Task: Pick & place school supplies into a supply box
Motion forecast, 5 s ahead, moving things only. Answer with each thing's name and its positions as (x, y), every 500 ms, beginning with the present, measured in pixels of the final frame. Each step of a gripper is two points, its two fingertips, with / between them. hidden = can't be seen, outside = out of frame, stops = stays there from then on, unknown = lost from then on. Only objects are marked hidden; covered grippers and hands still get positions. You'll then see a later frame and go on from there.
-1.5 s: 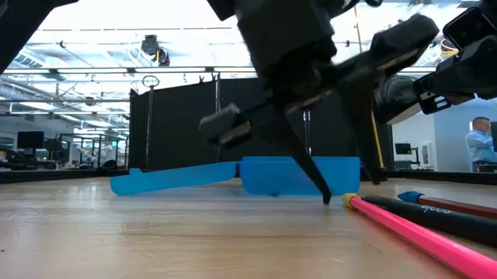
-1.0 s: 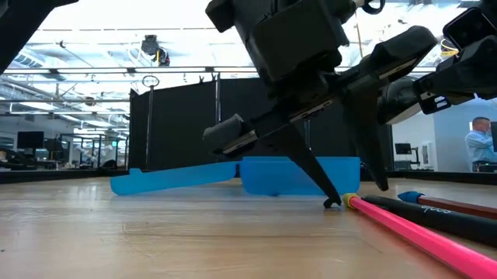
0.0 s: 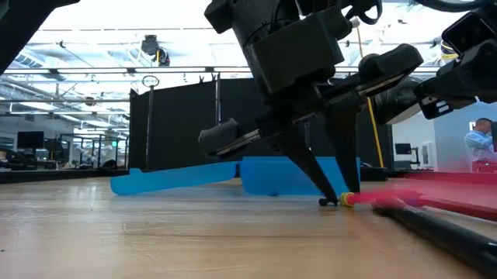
pink pencil: (423, 198) (403, 212) (383, 226) (389, 213) (384, 120) (320, 104) (304, 179) stops
left gripper: (334, 203)/(355, 194) (335, 203)/(353, 197) (335, 204)/(351, 200) (337, 186)/(350, 184) (324, 121)/(335, 117) (301, 62)/(309, 60) (296, 103)/(303, 101) (294, 136)/(308, 133) (294, 150)/(308, 147) (284, 168)/(298, 166) (278, 177)/(294, 175)

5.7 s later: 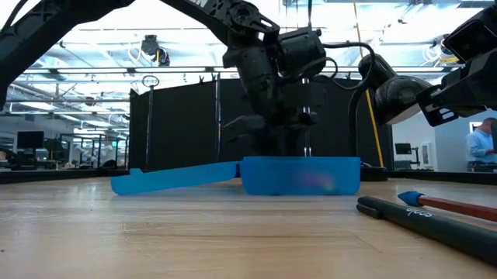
pink pencil: (308, 179) (311, 179) (307, 142) (301, 120) (295, 98) (289, 97) (273, 146) (273, 179) (276, 180) (279, 181) (281, 181)
left gripper: (283, 179)/(293, 178) (285, 175)/(293, 174) (296, 144)/(304, 141) (291, 126)/(299, 123) (286, 109)/(295, 105) (280, 109)/(289, 105) (266, 153)/(276, 150) (261, 178)/(269, 177) (263, 152)/(271, 151) (265, 127)/(273, 125) (267, 101)/(276, 99)

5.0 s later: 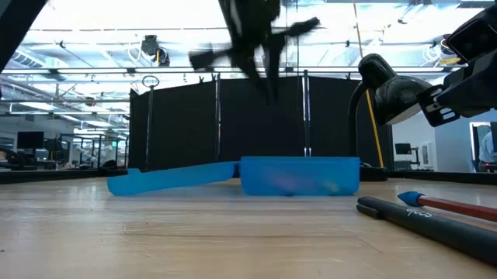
left gripper: (267, 101)/(276, 99) (168, 47)/(175, 43) (116, 59)/(133, 47) (103, 93)/(132, 77) (97, 105)/(132, 89) (95, 112)/(133, 94) (95, 113)/(129, 96) (94, 113)/(126, 99) (93, 114)/(124, 101) stops
right gripper: (431, 123)/(418, 96) (430, 120)/(418, 94) (429, 119)/(418, 93) (420, 87)/(406, 53) (394, 61)/(387, 36) (372, 70)/(381, 69) (389, 150)/(421, 160) (393, 190)/(430, 199) (394, 194)/(426, 200) (392, 195)/(424, 199) (396, 198)/(425, 201)

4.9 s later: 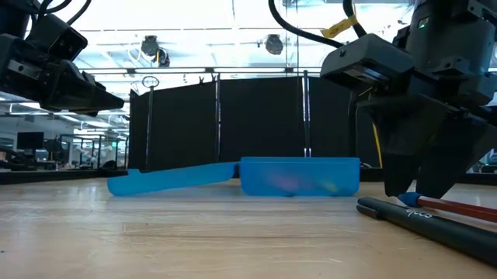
red pencil with blue eraser cap: (457, 207) (455, 207) (453, 205) (425, 104) (357, 39) (339, 35) (286, 95) (285, 148) (292, 165) (300, 180) (301, 183)
left gripper: (93, 116)/(124, 104) (93, 117)/(124, 104) (92, 119)/(122, 103) (92, 119)/(122, 103) (90, 122)/(121, 107) (91, 121)/(122, 109) (90, 122)/(120, 112) (90, 122)/(120, 113) (90, 123)/(120, 113) (90, 123)/(120, 113) (90, 122)/(122, 108)
right gripper: (393, 196)/(425, 201) (410, 205)/(426, 200) (414, 207)/(426, 201) (374, 112)/(384, 108) (307, 63)/(316, 60) (296, 64)/(304, 61) (255, 109)/(262, 108) (257, 143)/(264, 143) (267, 158)/(274, 159) (276, 174)/(284, 174) (281, 176)/(294, 177)

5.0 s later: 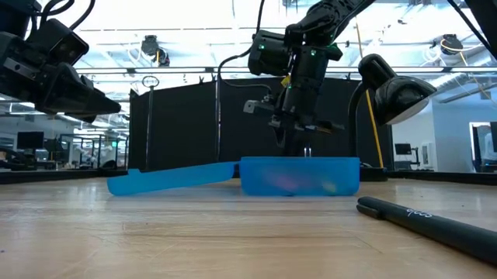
left gripper: (90, 122)/(122, 108) (90, 122)/(122, 107) (90, 121)/(122, 106) (91, 120)/(122, 106) (89, 122)/(123, 106) (83, 128)/(126, 107) (78, 133)/(129, 109) (80, 126)/(137, 102) (110, 64)/(183, 56) outside (404, 87)/(416, 84)
right gripper: (281, 176)/(294, 177) (280, 175)/(294, 176) (281, 165)/(295, 167) (282, 155)/(296, 158) (294, 138)/(307, 142) (321, 111)/(332, 117) (349, 84)/(357, 91) (370, 83)/(376, 88) (377, 90)/(382, 93) (392, 94)/(396, 86) (408, 106)/(406, 84)

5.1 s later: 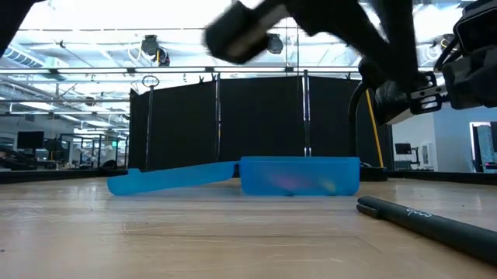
black pen: (433, 226) (433, 226) (433, 226) (433, 226) (433, 226) (433, 226) (433, 226) (433, 226) (419, 228) (408, 193) (376, 46)
left gripper: (404, 87)/(416, 84) (416, 73)/(429, 66) (408, 67)/(433, 49) (360, 112)/(411, 93) (315, 164)/(399, 155) (390, 159)/(492, 132) (375, 230)/(468, 198) (388, 228)/(450, 218) (373, 224)/(405, 217) (357, 193)/(385, 185) (335, 70)/(360, 61)
right gripper: (411, 109)/(408, 84) (410, 102)/(407, 76) (408, 88)/(404, 63) (407, 79)/(403, 55) (405, 68)/(402, 43) (404, 69)/(402, 43) (404, 70)/(401, 45) (403, 72)/(399, 47) (404, 75)/(399, 50) stops

